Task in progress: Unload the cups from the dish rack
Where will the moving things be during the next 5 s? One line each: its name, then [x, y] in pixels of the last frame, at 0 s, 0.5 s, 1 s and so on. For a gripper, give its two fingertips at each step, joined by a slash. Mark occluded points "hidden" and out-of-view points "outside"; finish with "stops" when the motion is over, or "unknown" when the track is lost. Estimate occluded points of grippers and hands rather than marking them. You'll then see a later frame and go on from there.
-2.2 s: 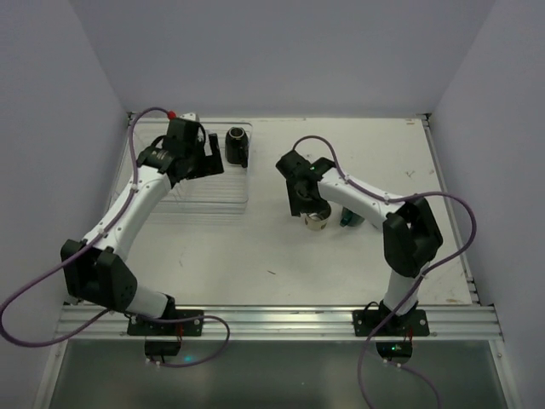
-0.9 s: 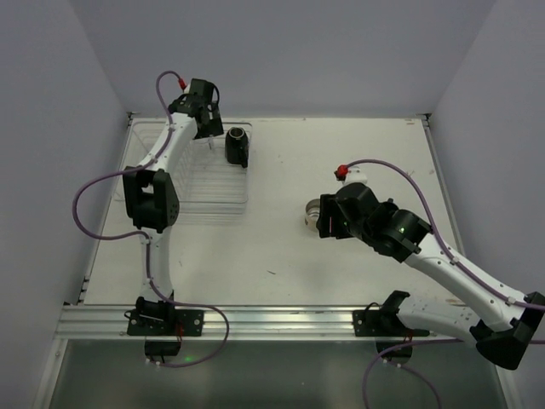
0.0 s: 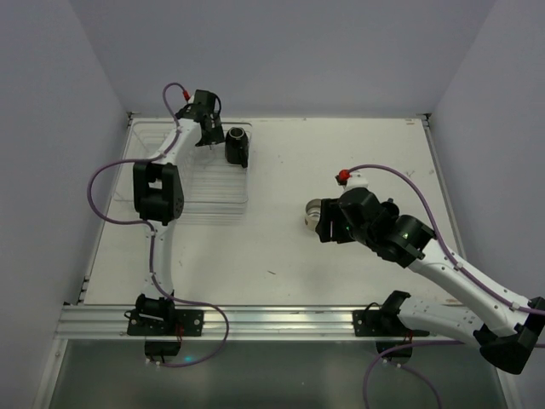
clear plastic cup: [202, 152] [201, 153] [198, 149] [220, 159] [230, 188] [233, 191] [235, 190] [242, 188] [274, 192] [285, 208] [288, 216]
robot's left gripper: [191, 148]/[216, 143] [193, 150]/[212, 145] [186, 145]/[207, 138] [209, 163]/[225, 159] [227, 191]/[234, 192] [230, 194]/[234, 195] [233, 193]/[237, 194] [210, 180]/[227, 176] [175, 186]/[199, 175] [178, 190]/[204, 178] [178, 190]/[204, 178]
robot's right gripper: [318, 228]/[337, 226] [313, 228]/[331, 226] [295, 228]/[313, 225] [273, 195]/[285, 195] [264, 189]/[265, 188] [258, 191]/[255, 190] [243, 191]/[243, 191] [251, 184]/[251, 184] [268, 193]/[268, 193] [275, 207]/[275, 207] [277, 213]/[277, 213]

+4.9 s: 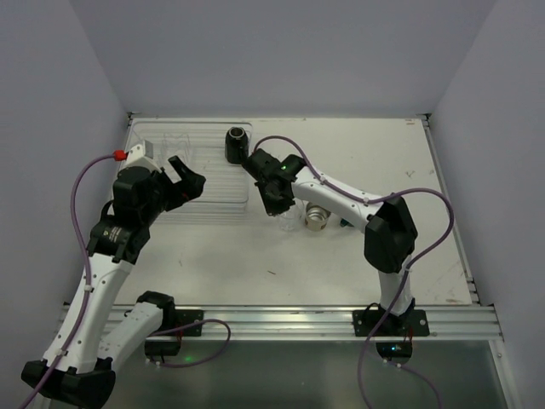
robot's left gripper: [177, 190]/[204, 178] [178, 191]/[205, 179] [180, 191]/[207, 180] [180, 174]/[209, 163] [204, 148]/[232, 143] [218, 135]/[245, 131] [222, 138]/[248, 135] [224, 136]/[251, 133] [225, 134]/[251, 130] [227, 136]/[249, 133] [227, 138]/[248, 134]
robot's right gripper: [277, 213]/[277, 213] [275, 218]/[275, 218] [274, 220]/[277, 219] [265, 214]/[286, 207] [290, 208]/[315, 202] [295, 222]/[320, 217] [304, 227]/[328, 223] stops

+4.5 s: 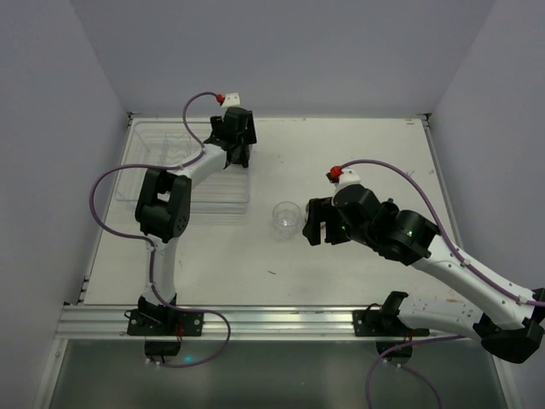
tall black mug: [237, 147] [233, 149] [230, 151] [227, 154] stops
robot's left gripper: [227, 136]/[249, 133] [226, 138]/[247, 134] [220, 142]/[240, 136] [213, 150]/[236, 142] [211, 156]/[235, 149] [209, 156]/[234, 148] [211, 156]/[236, 148] [212, 148]/[236, 140] [211, 148]/[236, 140] [213, 147]/[234, 140] [211, 151]/[232, 143]

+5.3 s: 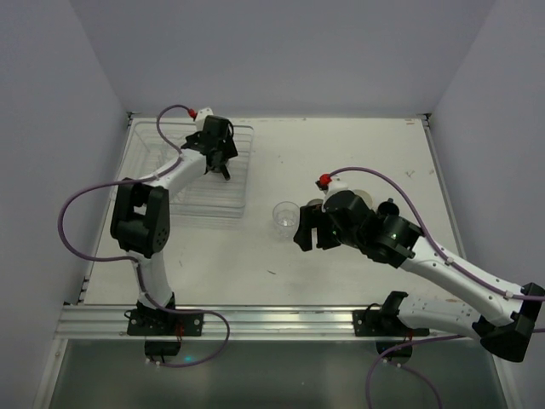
tall black mug: [217, 158] [217, 163] [217, 160] [216, 166] [220, 183] [225, 196] [228, 198] [227, 200] [228, 200] [234, 202] [244, 209]
robot's left gripper: [206, 159]/[228, 151] [205, 162]/[227, 154] [203, 158]/[226, 149] [197, 162]/[221, 154] [201, 184]/[223, 178] [207, 192]/[228, 189] [210, 194]/[229, 192] [210, 195]/[229, 192] [210, 197]/[229, 195] [220, 195]/[235, 195] [221, 199]/[239, 199]
robot's right gripper: [296, 237]/[319, 232] [293, 237]/[316, 232] [283, 232]/[305, 226] [271, 204]/[289, 202] [262, 206]/[272, 203] [255, 202]/[262, 201] [251, 199]/[255, 197] [247, 197]/[245, 199] [242, 197]/[239, 202] [246, 201]/[246, 201] [251, 215]/[251, 215]

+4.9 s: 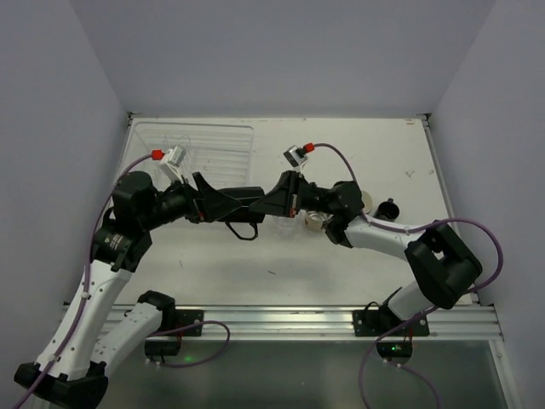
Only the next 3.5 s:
tall black mug: [240, 206] [262, 219] [295, 236] [320, 248] [325, 249] [321, 246] [318, 243] [318, 243]
robot's left gripper: [224, 201]/[240, 202] [189, 192]/[215, 186] [192, 200]/[217, 194] [195, 201]/[219, 195] [197, 202]/[221, 197] [198, 201]/[222, 196] [199, 200]/[223, 195] [201, 204]/[225, 199]
robot's right gripper: [250, 208]/[249, 208] [251, 223]/[251, 223] [296, 242]/[297, 242] [313, 247]/[313, 247] [313, 249]/[314, 249] [309, 240]/[314, 240] [305, 237]/[317, 236] [301, 233]/[332, 232]

